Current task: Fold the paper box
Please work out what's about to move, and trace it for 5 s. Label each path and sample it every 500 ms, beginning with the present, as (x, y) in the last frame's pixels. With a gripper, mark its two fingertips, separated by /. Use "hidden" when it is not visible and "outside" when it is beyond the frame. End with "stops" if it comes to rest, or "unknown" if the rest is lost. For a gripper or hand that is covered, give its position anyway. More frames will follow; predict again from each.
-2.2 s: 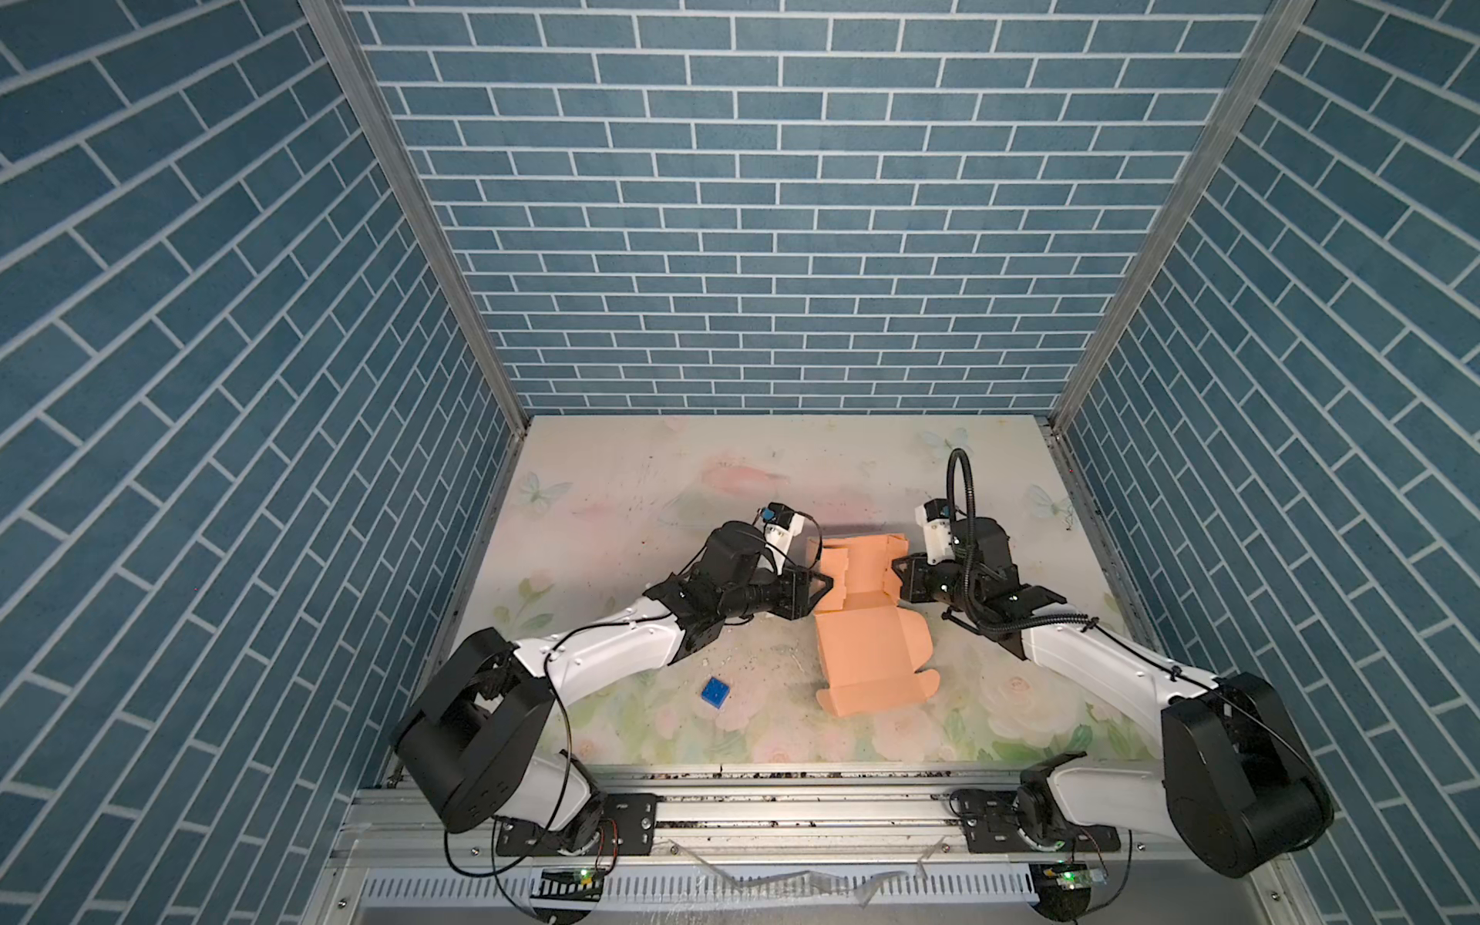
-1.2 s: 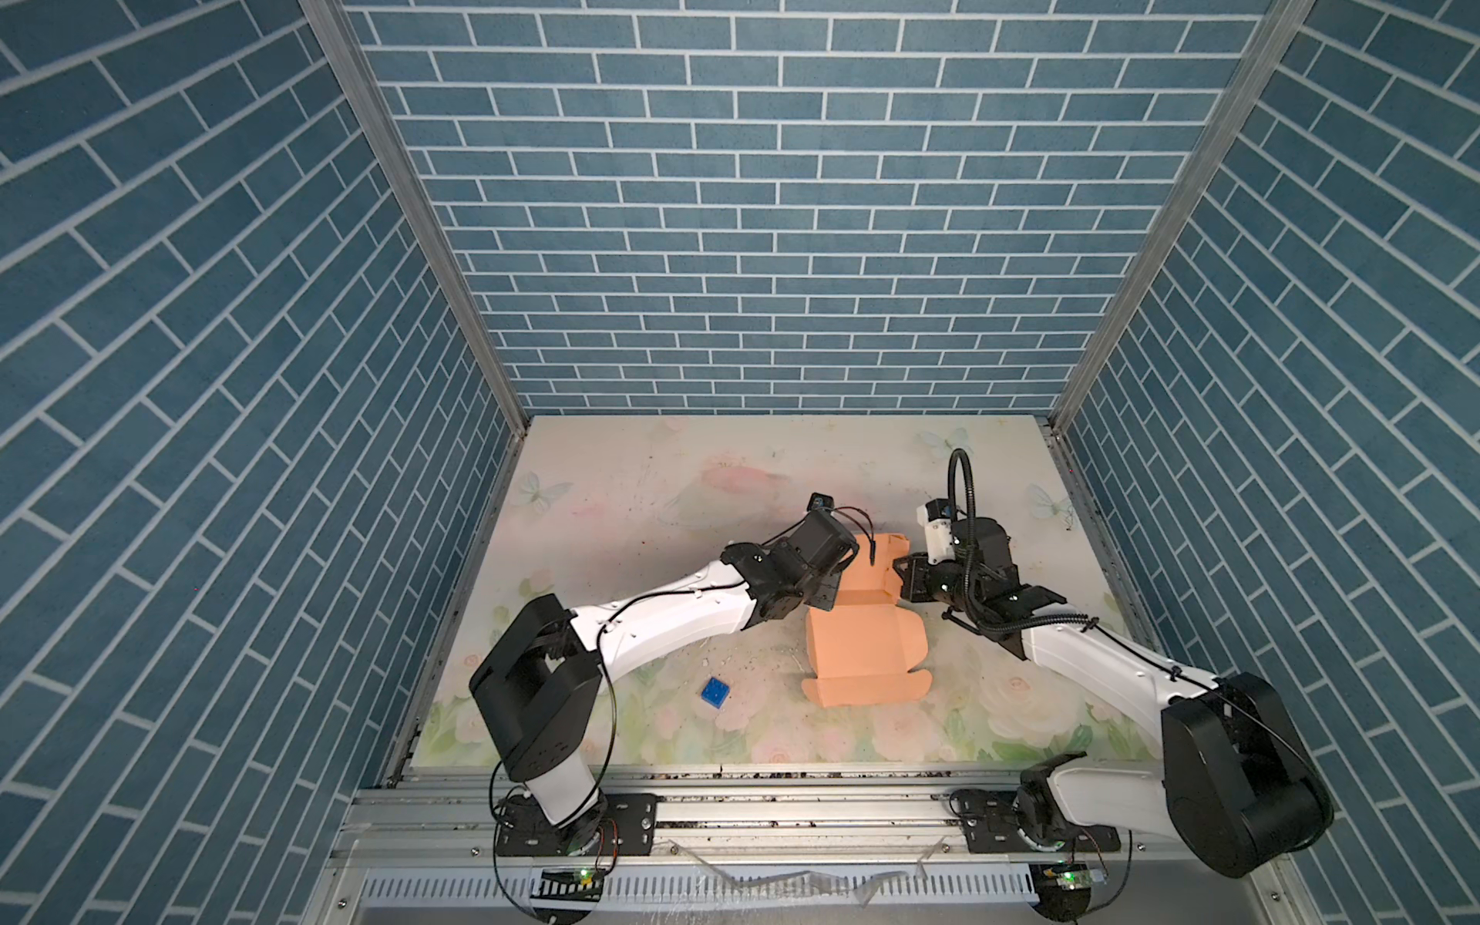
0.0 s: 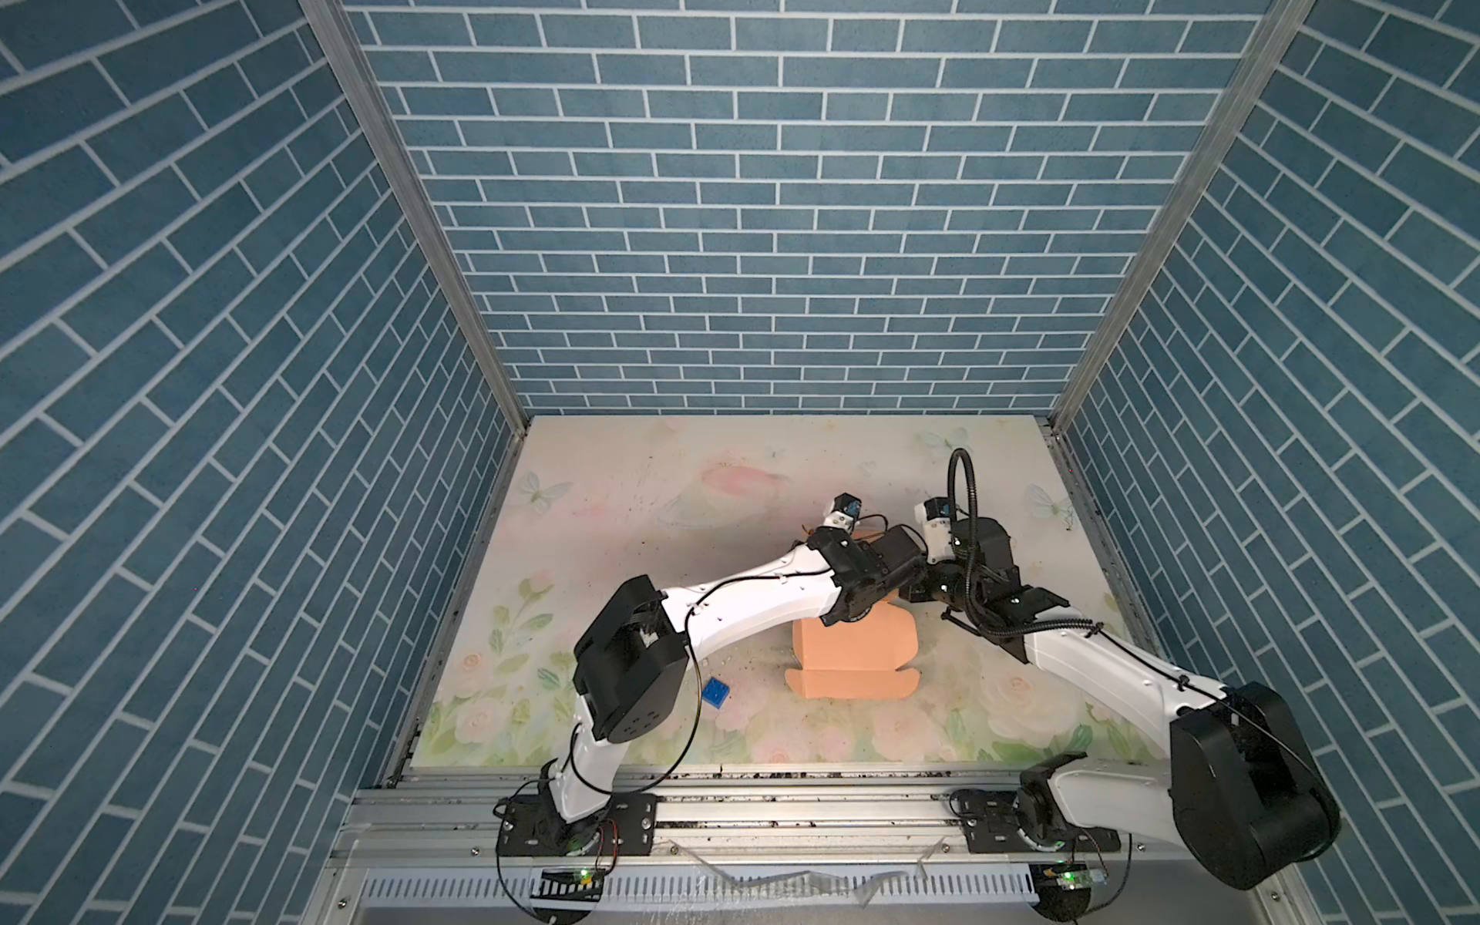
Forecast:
robot's left gripper: (795, 558)/(801, 560) (794, 565)/(802, 568) (789, 560)/(818, 567) (785, 565)/(817, 571) (799, 560)/(814, 563) (799, 550)/(805, 551) (797, 548)/(799, 548) (792, 549)/(794, 550) (795, 553)/(797, 554) (797, 555)/(802, 555) (761, 556)/(799, 555)

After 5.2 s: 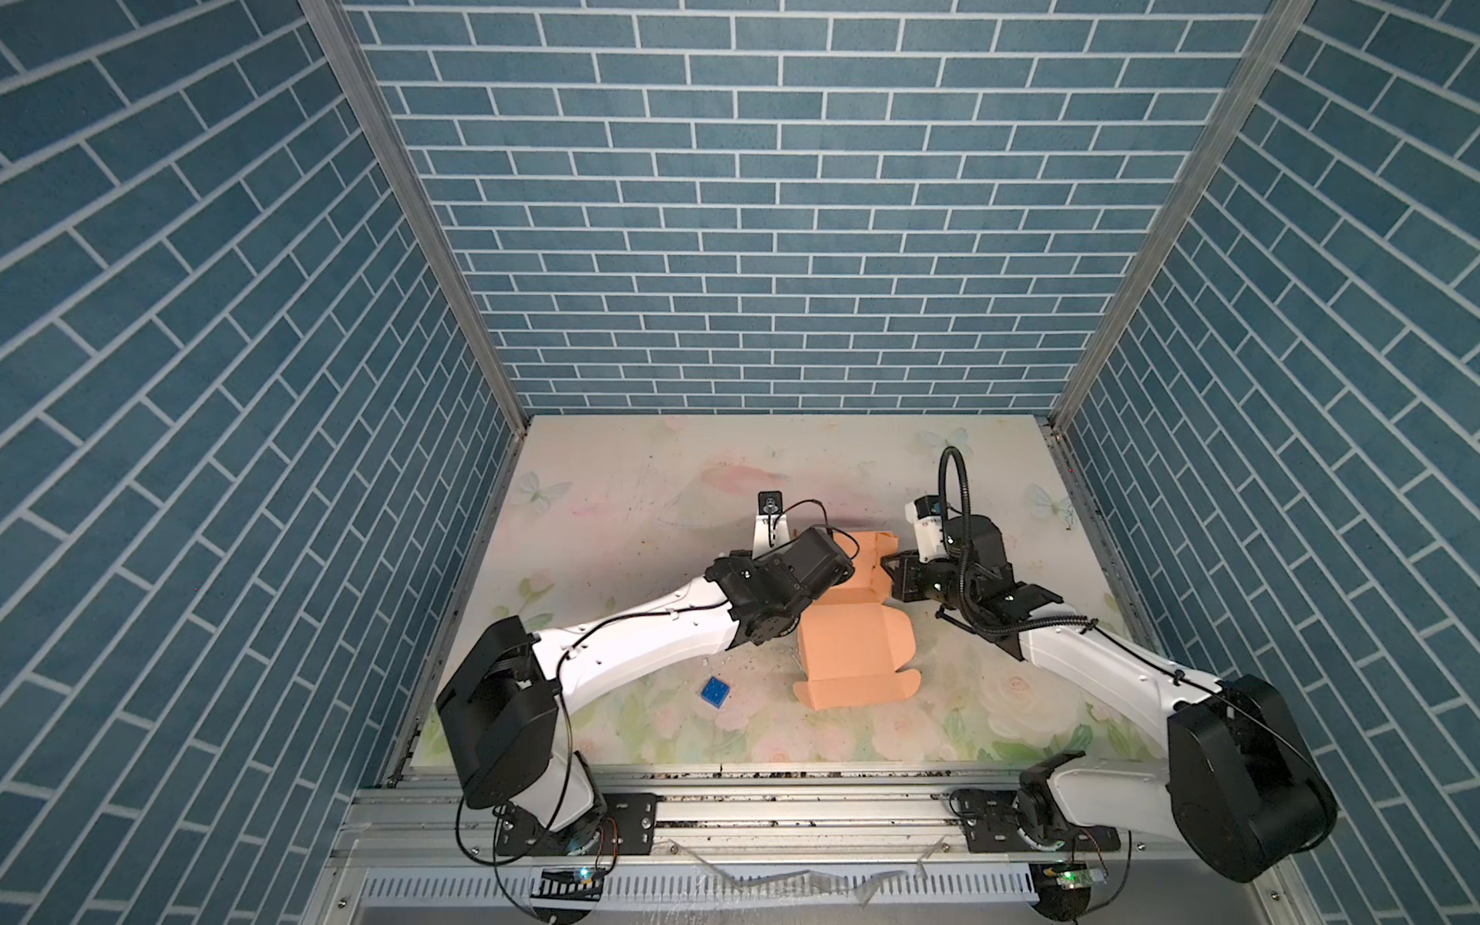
orange paper box: (856, 620) (849, 629) (856, 654) stops
robot's left gripper: (750, 557)/(795, 555) (702, 544)/(751, 545) (713, 544)/(756, 553) (749, 606)/(784, 608) (788, 626)/(814, 627) (789, 629)/(804, 629) (794, 623)/(802, 624) (800, 620)/(802, 620) (799, 617)/(801, 617) (801, 615)/(803, 615) (798, 617)/(816, 621)
robot's right gripper: (885, 561)/(886, 561) (875, 570)/(876, 570) (875, 599)/(876, 599) (882, 612)/(883, 611) stops

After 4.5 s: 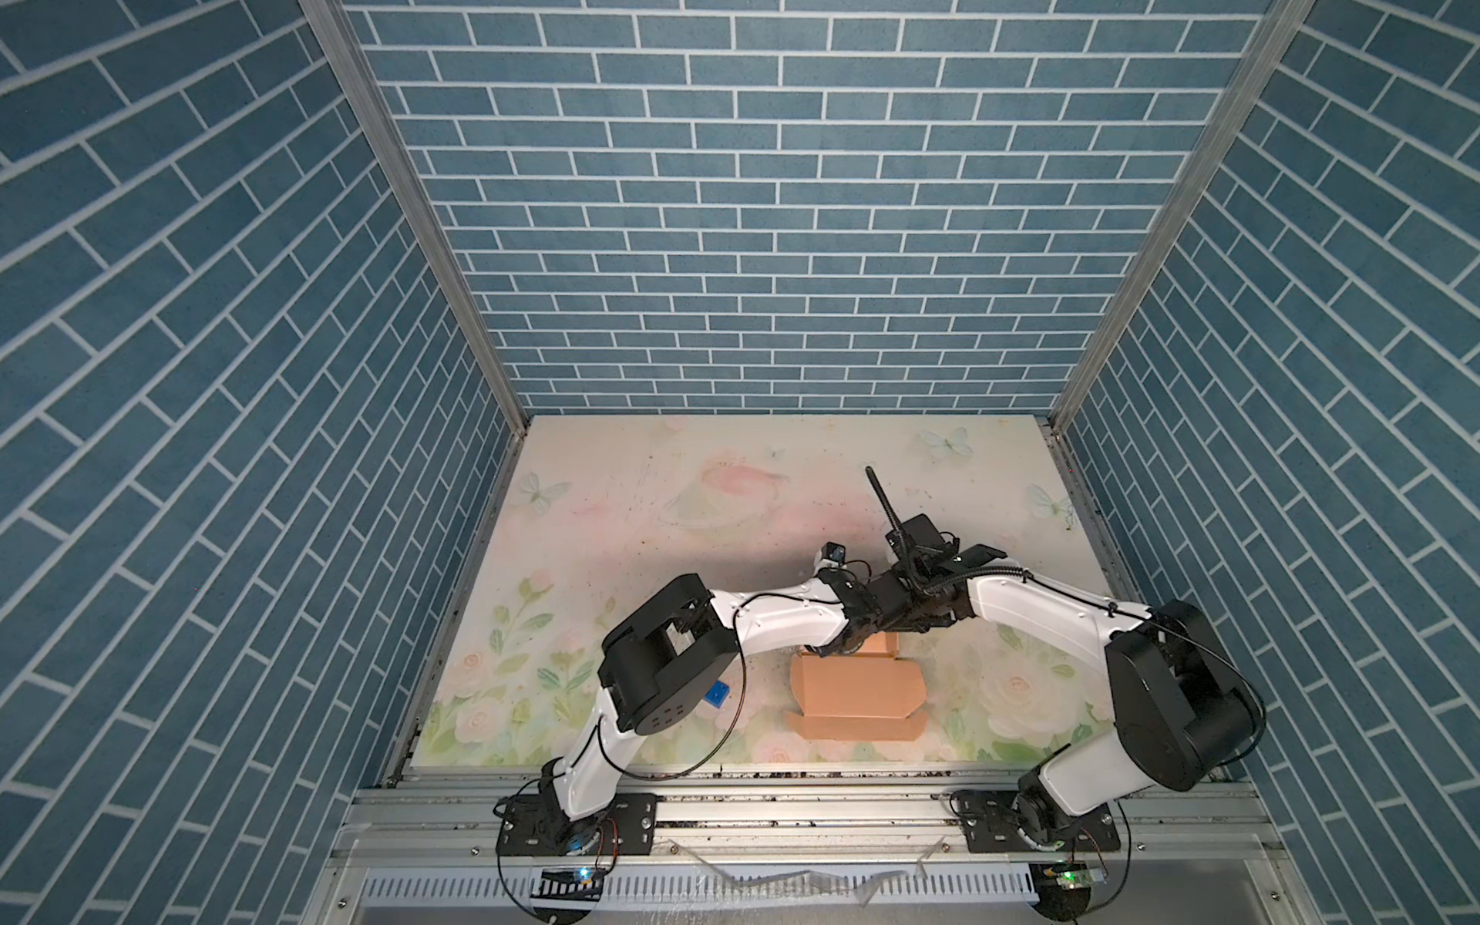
robot's right gripper: (889, 620)/(890, 620) (891, 616)/(892, 616) (890, 613)/(891, 613) (889, 612)/(890, 612) (889, 612)/(890, 612) (888, 611)/(889, 611) (881, 608)/(882, 608) (880, 611)/(881, 611) (875, 606)/(888, 606) stops

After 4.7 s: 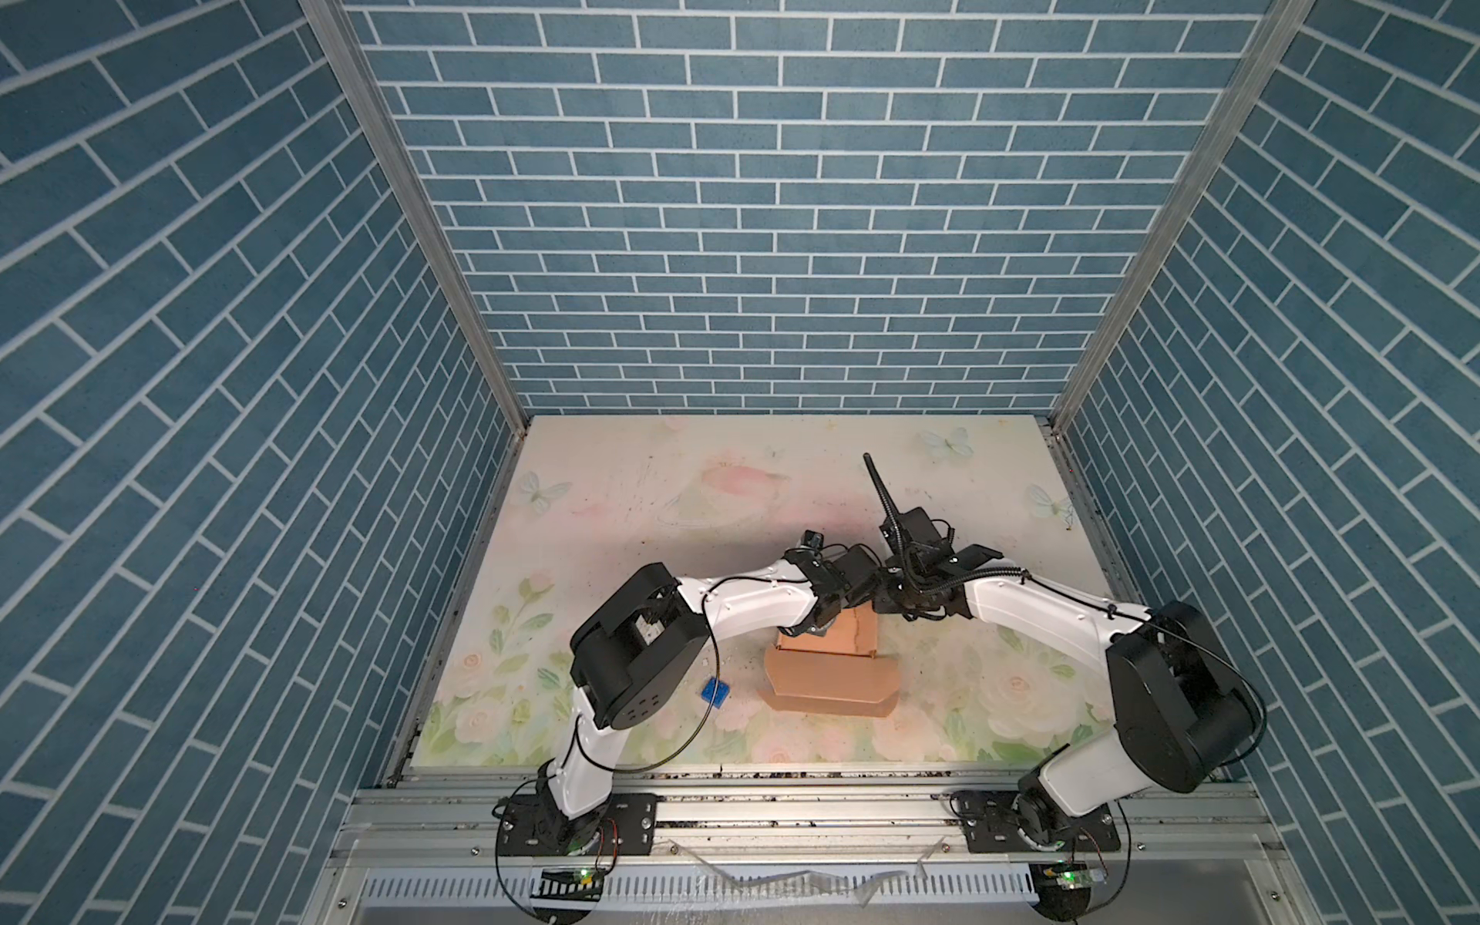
orange paper box: (832, 650) (830, 654) (828, 658) (836, 675) (844, 680) stops
robot's right gripper: (872, 595)/(887, 595) (869, 609)/(879, 609) (864, 616)/(867, 616) stops

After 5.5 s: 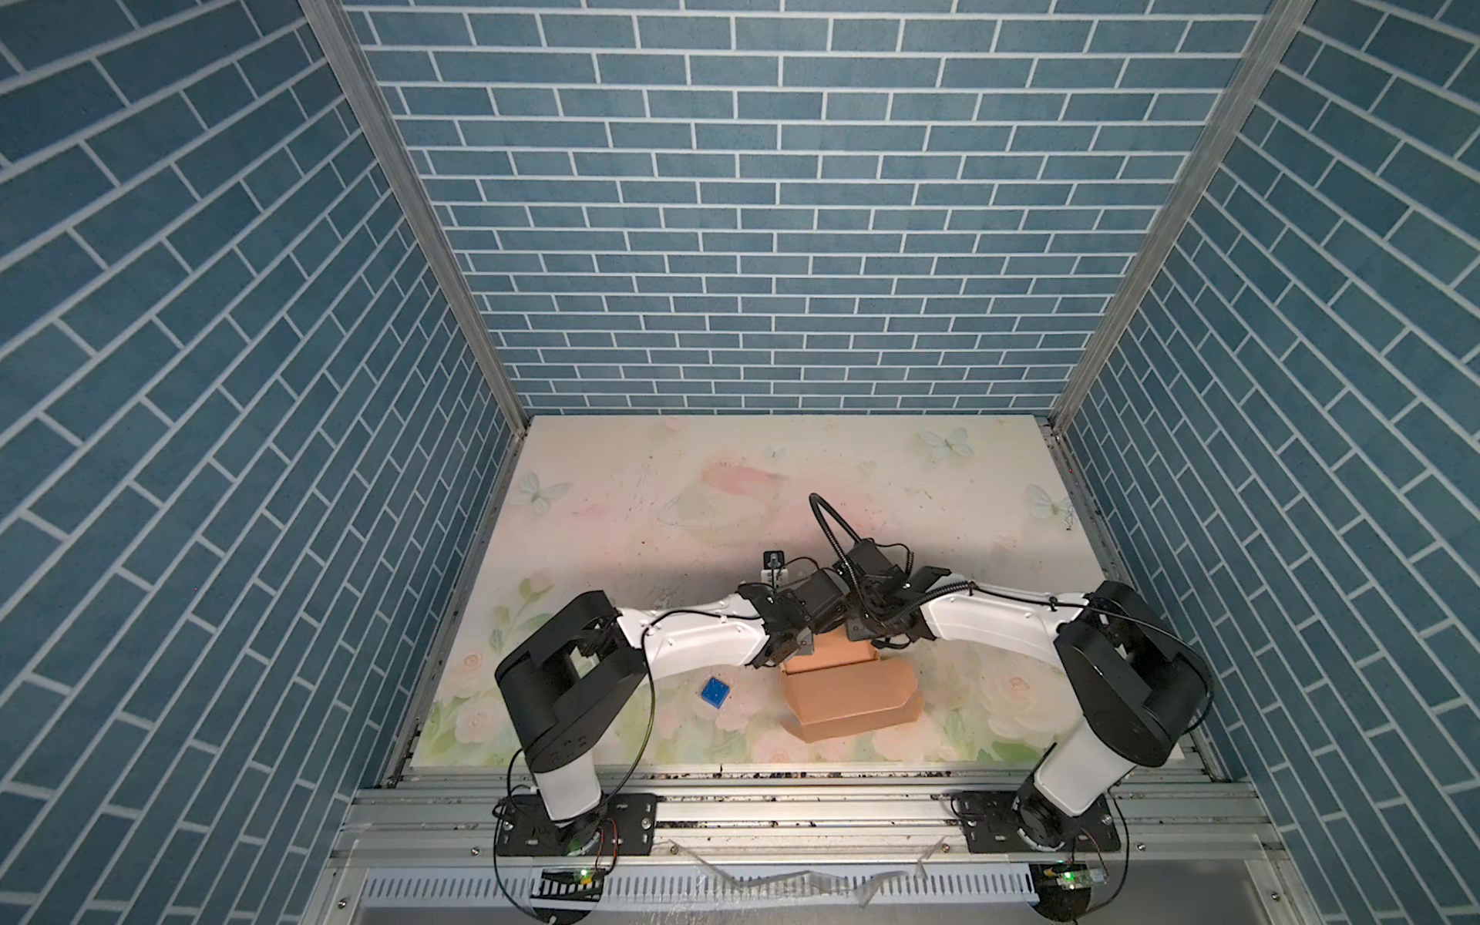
robot's left gripper: (778, 629)/(779, 629) (776, 626)/(777, 626) (776, 625)/(778, 625) (775, 625)/(777, 625) (753, 630)/(782, 629) (753, 612)/(787, 618) (767, 590)/(800, 605) (762, 591)/(794, 609) (735, 607)/(770, 622) stops
robot's right gripper: (864, 618)/(866, 618) (861, 613)/(862, 613) (856, 616)/(866, 615) (854, 583)/(882, 581) (873, 610)/(903, 608) (883, 623)/(914, 621) (890, 634)/(920, 632) (905, 642)/(936, 639) (916, 681)/(945, 676) (906, 692)/(925, 691) (911, 693)/(913, 693)

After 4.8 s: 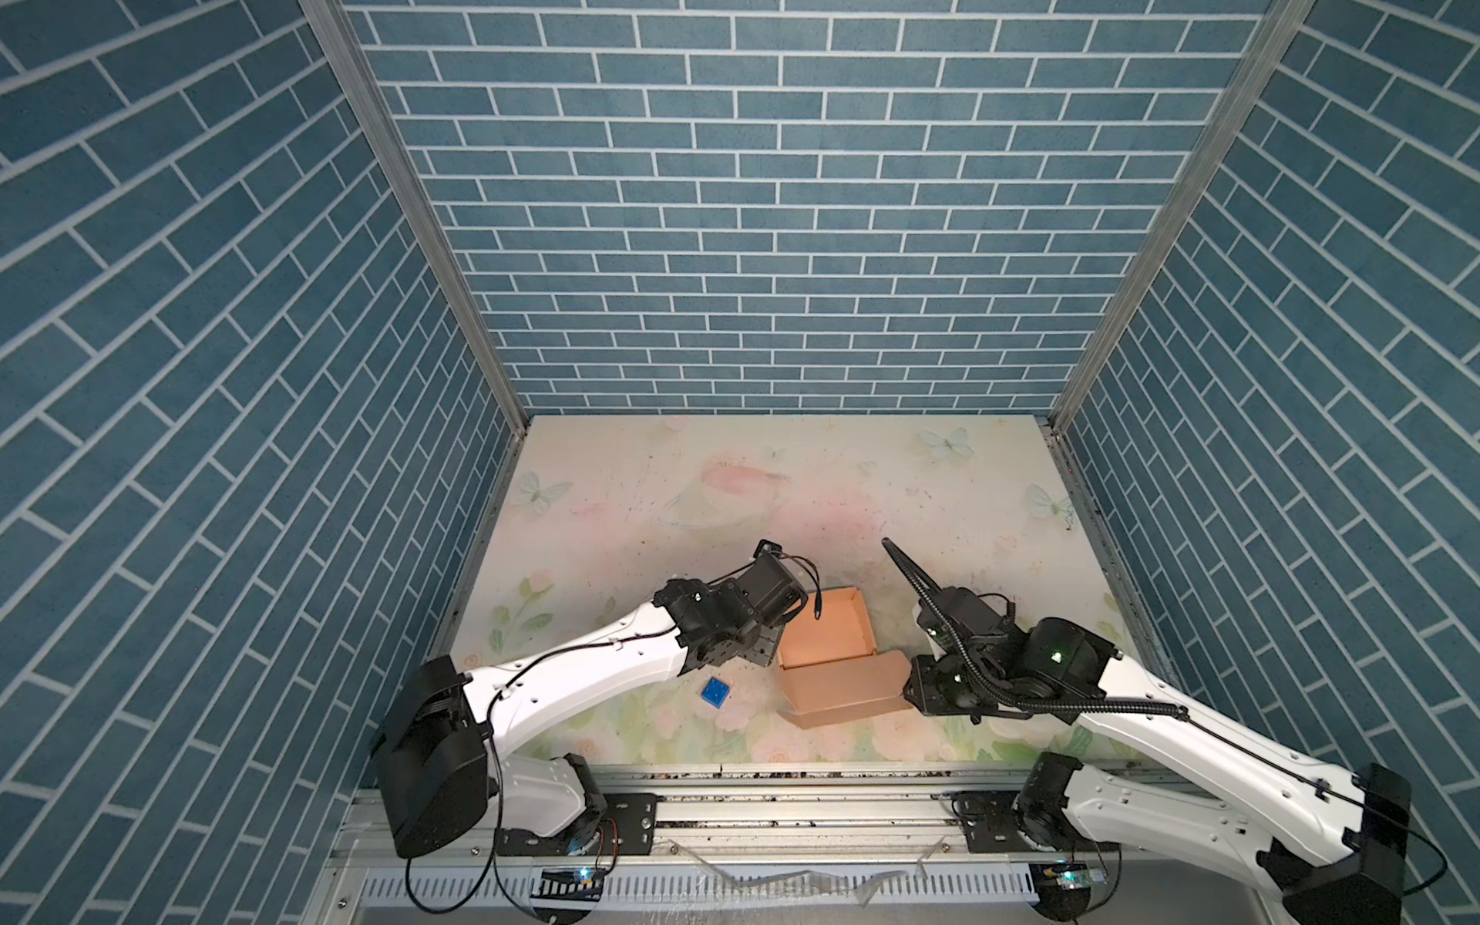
orange paper box: (839, 657) (841, 657) (848, 634) (856, 581) (863, 540) (860, 541) (857, 541) (856, 541) (856, 541) (856, 543) (844, 558)
robot's left gripper: (736, 617)/(771, 632) (734, 618)/(769, 633) (727, 619)/(762, 633) (717, 615)/(752, 627) (692, 616)/(729, 627) stops
robot's right gripper: (906, 694)/(920, 693) (914, 689)/(915, 689) (927, 663)/(927, 663) (916, 610)/(917, 610) (923, 544)/(949, 545) (912, 556)/(947, 568) (866, 578)/(895, 606) (858, 578)/(877, 613) (862, 578)/(871, 606) (877, 592)/(878, 594) (881, 597)/(882, 597)

